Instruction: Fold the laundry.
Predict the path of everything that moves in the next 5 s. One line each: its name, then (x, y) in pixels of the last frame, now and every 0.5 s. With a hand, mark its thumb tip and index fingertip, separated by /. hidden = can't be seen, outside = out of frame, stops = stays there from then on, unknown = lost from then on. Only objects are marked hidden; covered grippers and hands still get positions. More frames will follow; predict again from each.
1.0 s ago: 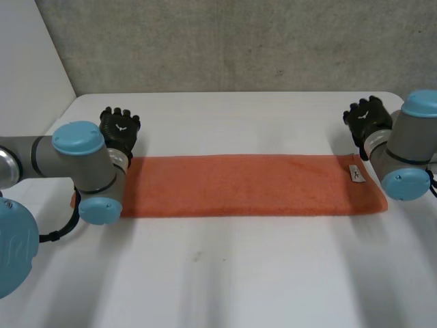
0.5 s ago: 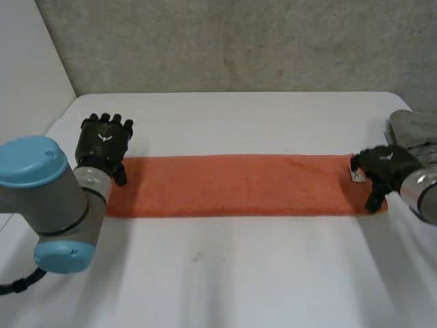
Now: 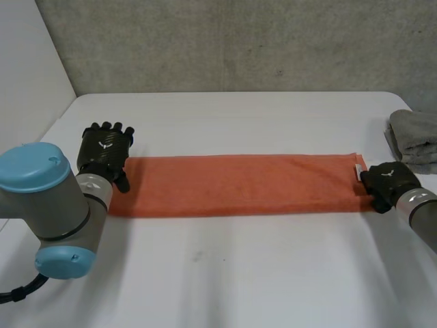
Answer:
orange towel: (230, 185) (285, 192) (280, 195) (264, 195) (258, 195) (232, 195) (229, 197) (229, 196) (229, 196) (229, 195) (235, 181)
left black robot hand: (125, 190)/(130, 129) (123, 187)/(128, 125) (138, 185)/(147, 122) (176, 185)/(194, 122) (191, 190)/(210, 129) (213, 191)/(231, 131) (200, 225)/(213, 172) (195, 170)/(229, 102) (197, 180)/(232, 114) stops
right black robot hand: (376, 207)/(363, 178) (369, 163)/(346, 130) (296, 184)/(269, 139) (312, 198)/(291, 152) (321, 195)/(304, 157) (270, 192)/(256, 137) (263, 217)/(248, 169) (261, 224)/(239, 161) (246, 245)/(221, 188) (239, 236)/(215, 188) (250, 210)/(230, 171)

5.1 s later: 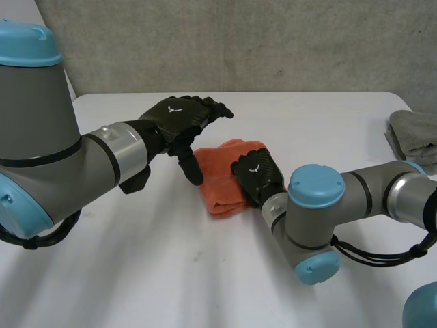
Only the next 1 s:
orange towel: (236, 177) (257, 164) (311, 147)
left black robot hand: (198, 182)/(231, 115) (206, 187)/(242, 119) (231, 190)/(272, 120)
right black robot hand: (253, 204)/(234, 167) (274, 191)/(255, 155) (332, 168)/(314, 134)

